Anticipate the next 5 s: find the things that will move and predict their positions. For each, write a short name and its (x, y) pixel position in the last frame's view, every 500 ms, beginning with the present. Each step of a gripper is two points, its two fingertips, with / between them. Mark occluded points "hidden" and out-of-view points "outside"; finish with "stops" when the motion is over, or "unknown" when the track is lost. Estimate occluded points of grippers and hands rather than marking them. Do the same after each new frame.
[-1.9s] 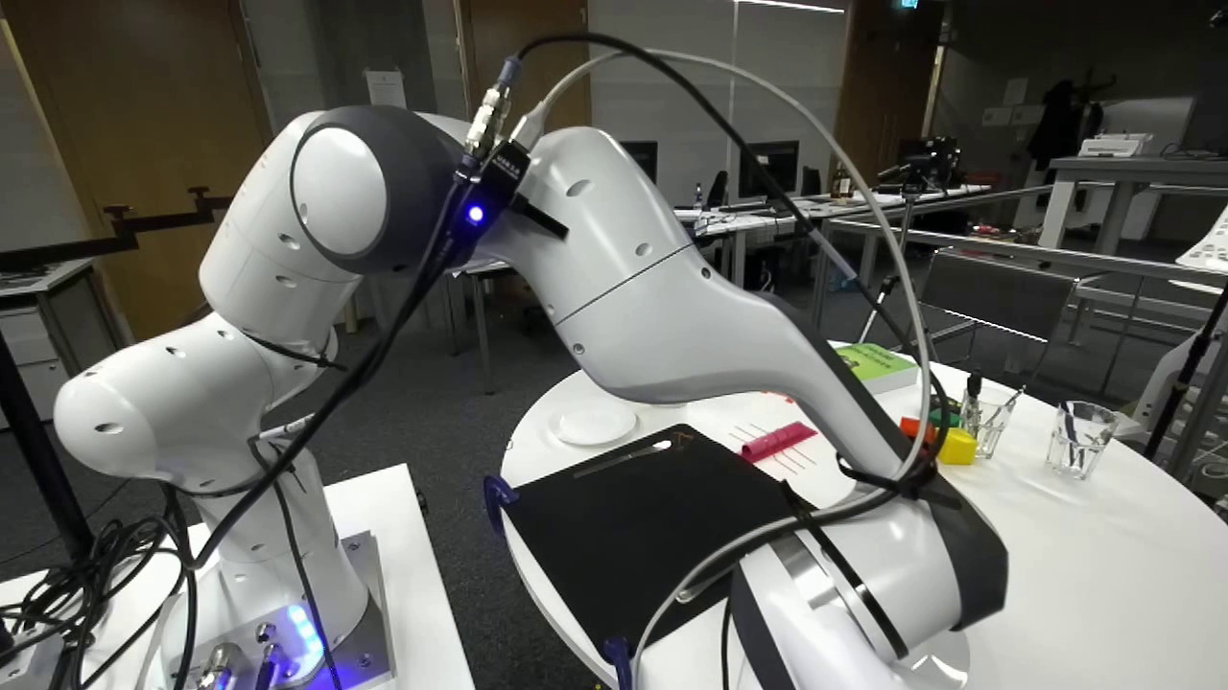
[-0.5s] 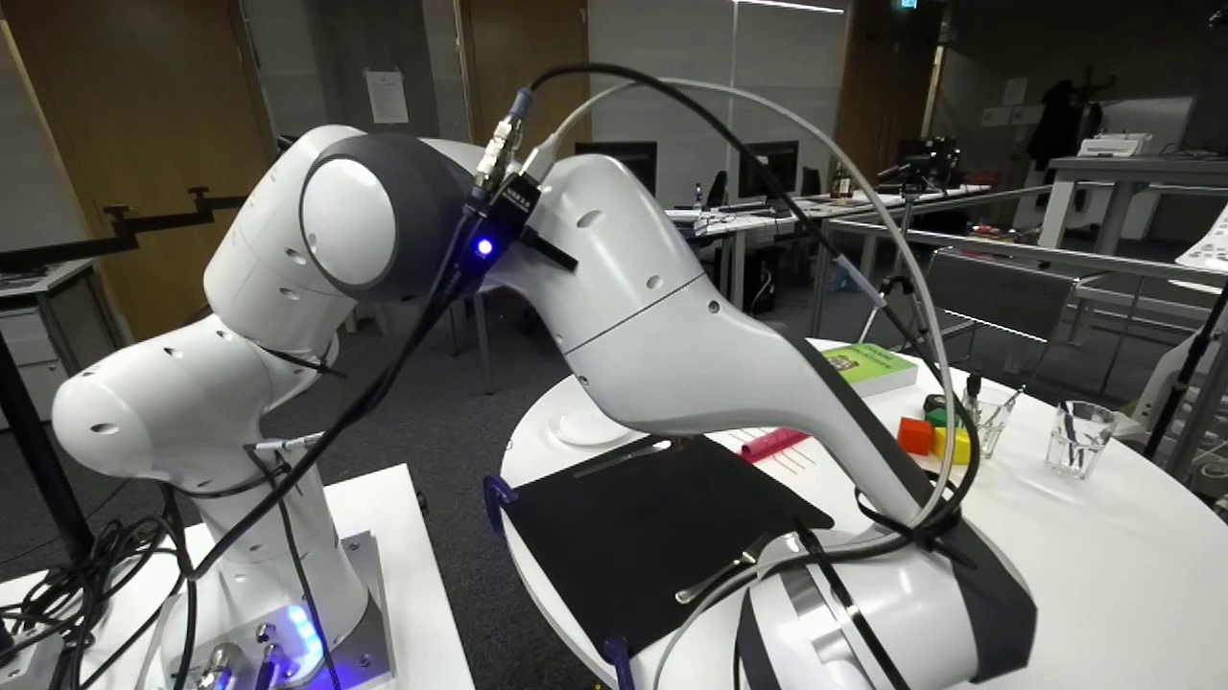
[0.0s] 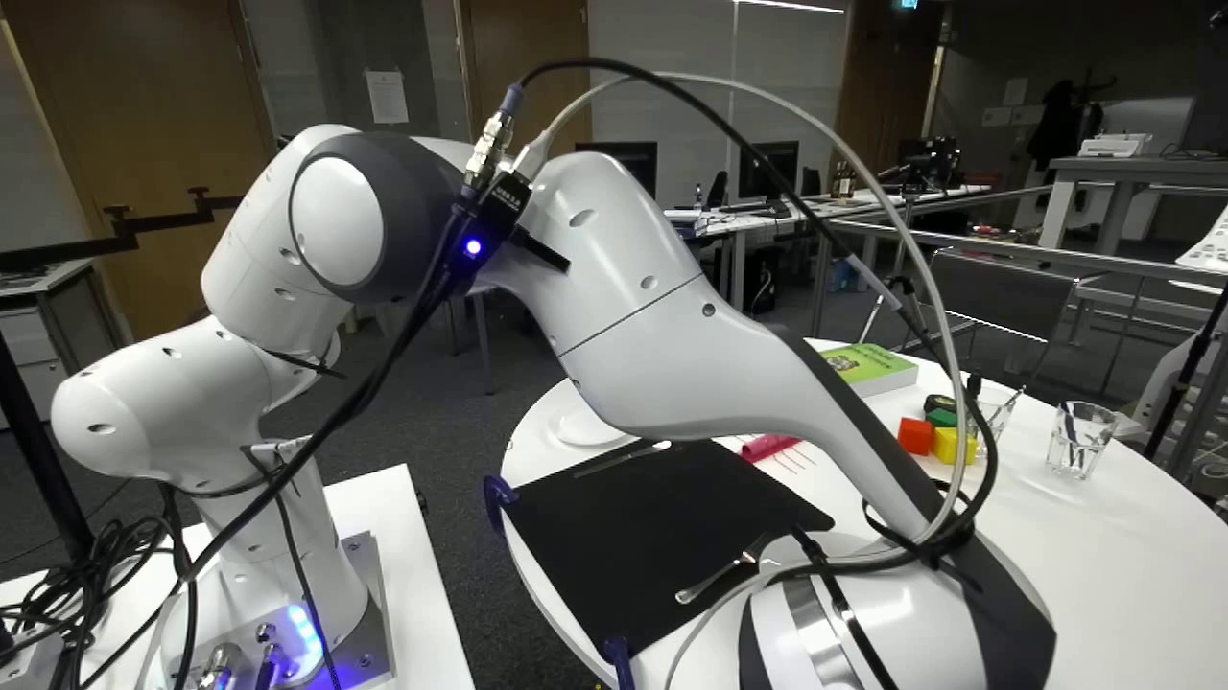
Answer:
large white plate: (838, 579) (837, 577) (833, 563) (827, 529) (801, 496) (757, 482) (720, 484) (691, 489) (668, 489) (656, 489) (651, 486)
gripper: (848, 644)/(848, 639) (849, 642)/(849, 637) (845, 633)/(845, 628) (849, 599)/(849, 594) (822, 558)/(822, 553) (771, 526)/(771, 522) (737, 523)/(736, 519) (713, 525)/(713, 521) (691, 523)/(691, 519) (682, 522)/(681, 518) (678, 517)/(677, 513)

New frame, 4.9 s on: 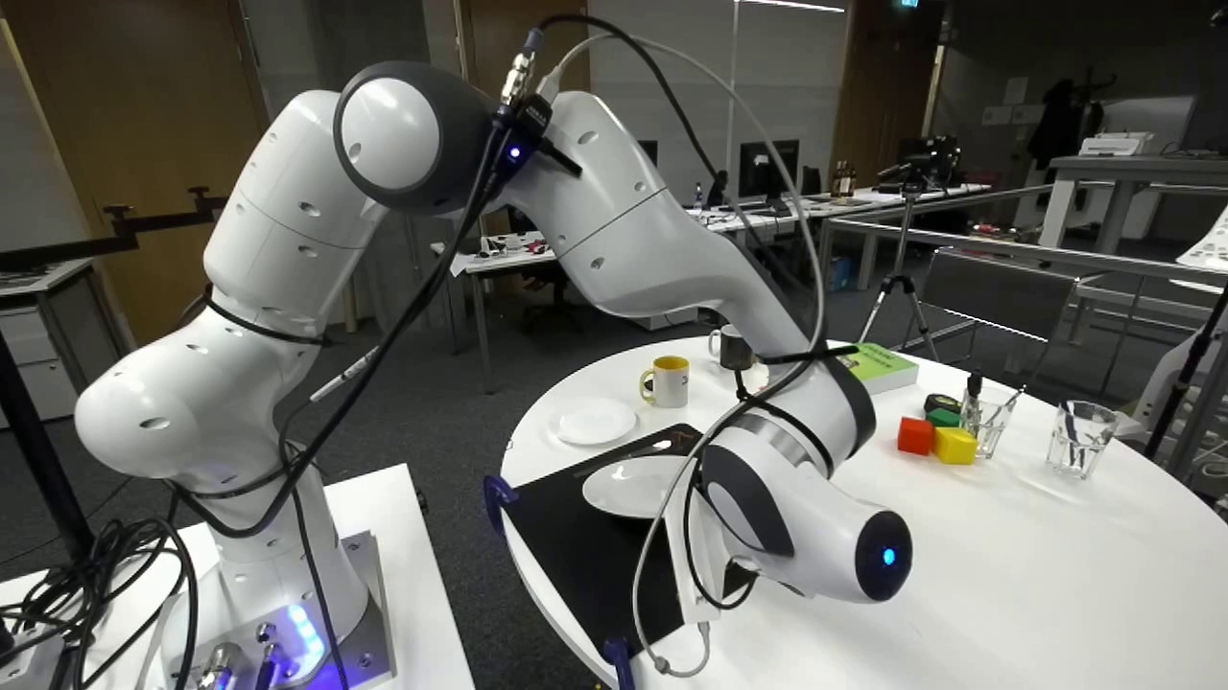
gripper: (678, 518)/(678, 515) (675, 515)/(674, 511) (673, 518)/(673, 514) (676, 521)/(675, 517) (683, 521)/(682, 518) (689, 517)/(689, 513) (688, 512)/(688, 509) (687, 512)/(686, 508) (680, 536)/(675, 499) (694, 542)/(682, 484) (700, 541)/(685, 481)

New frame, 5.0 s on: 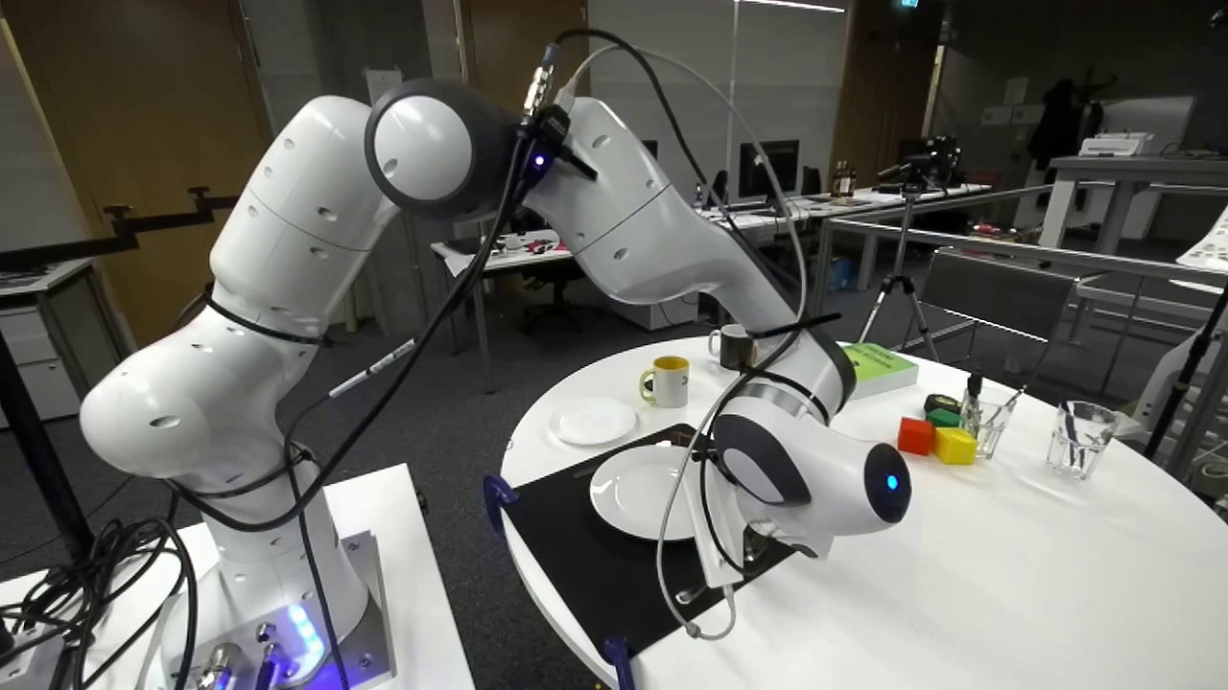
gripper: (700, 541)/(685, 481) (705, 542)/(686, 483) (703, 527)/(679, 473) (690, 501)/(660, 456) (666, 482)/(634, 446) (660, 479)/(628, 443) (660, 480)/(628, 444) (668, 469)/(635, 434) (670, 437)/(632, 409) (663, 416)/(624, 394) (661, 415)/(623, 395)

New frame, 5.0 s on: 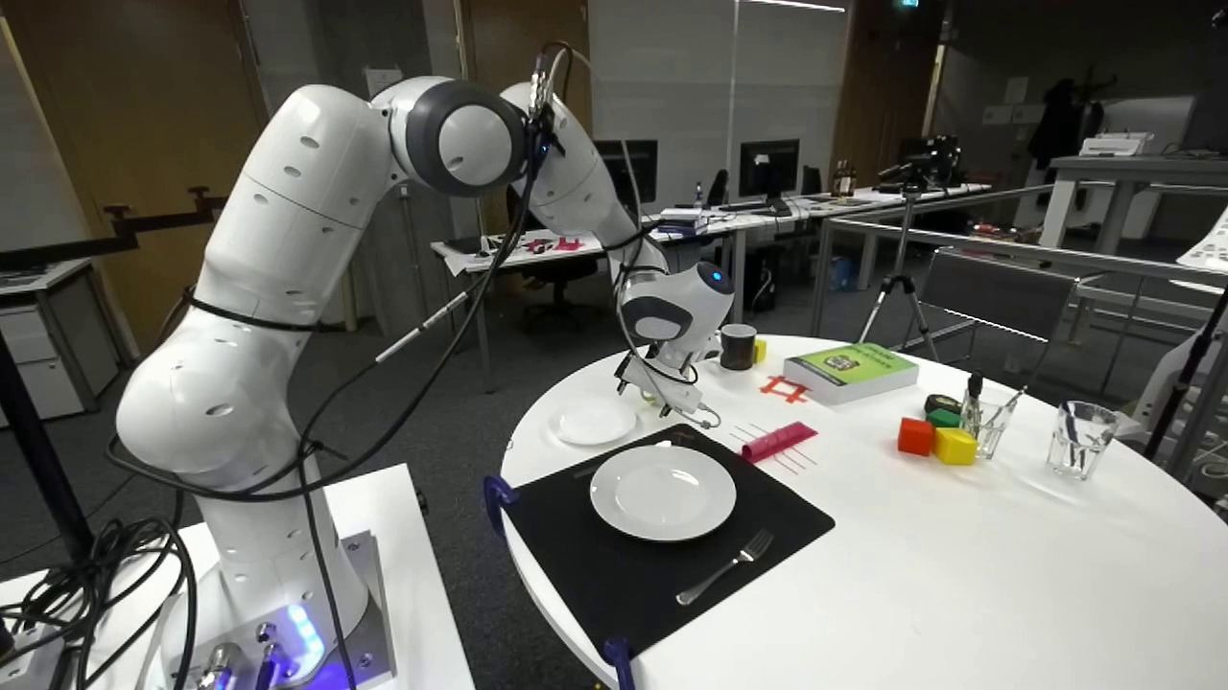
small white plate: (593, 422) (593, 422) (593, 422) (593, 422) (593, 422) (592, 422) (573, 422) (563, 415) (576, 413) (589, 410) (598, 397)
gripper: (661, 415)/(623, 395) (654, 418)/(618, 399) (648, 424)/(613, 403) (640, 426)/(608, 404) (633, 427)/(602, 404) (628, 429)/(598, 405) (613, 428)/(597, 414) (602, 416)/(601, 415) (608, 416)/(607, 415) (626, 413)/(625, 412) (641, 397)/(640, 397)

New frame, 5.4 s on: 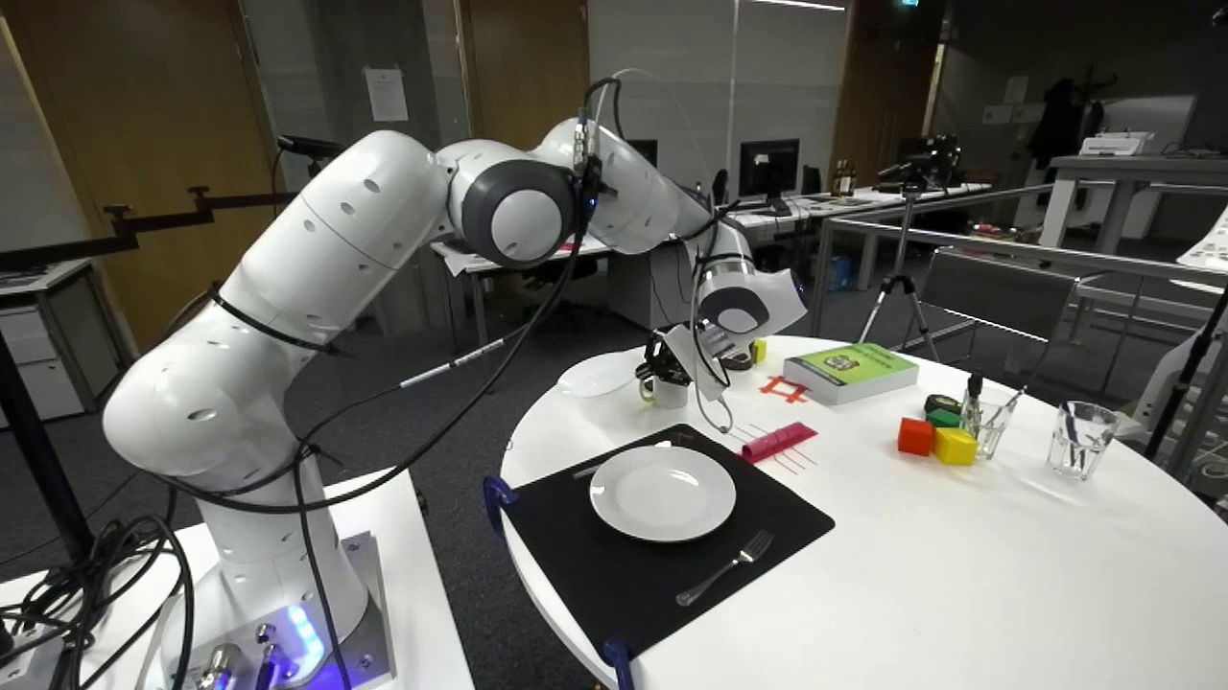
small white plate: (601, 374) (604, 373) (608, 372) (620, 387) (630, 401) (631, 401) (629, 404) (630, 408) (643, 419) (656, 429) (660, 438)
gripper: (638, 378)/(637, 377) (633, 368)/(633, 367) (638, 375)/(638, 374) (645, 391)/(644, 390) (658, 417)/(657, 415) (658, 413)/(657, 412) (655, 417)/(654, 415) (653, 421)/(653, 420) (655, 433)/(654, 432) (676, 438)/(675, 437) (692, 450)/(692, 449)

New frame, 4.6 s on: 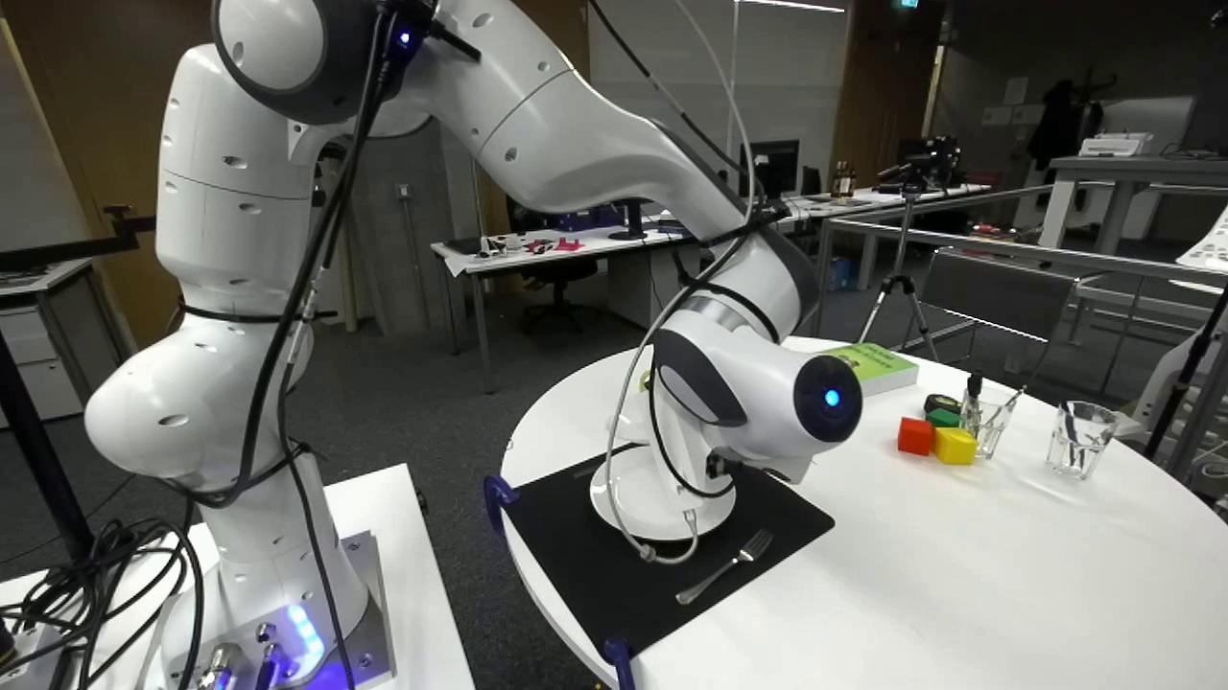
small white plate: (658, 431) (660, 439) (662, 447) (663, 455) (657, 463) (653, 473) (648, 480) stops
gripper: (681, 440)/(680, 438) (692, 454)/(691, 453) (684, 472)/(684, 470) (683, 478)/(683, 477) (676, 487)/(676, 485) (674, 499)/(674, 497) (670, 506)/(670, 504) (667, 513)/(667, 511) (664, 517)/(664, 515) (666, 520)/(666, 519) (674, 520)/(674, 518)

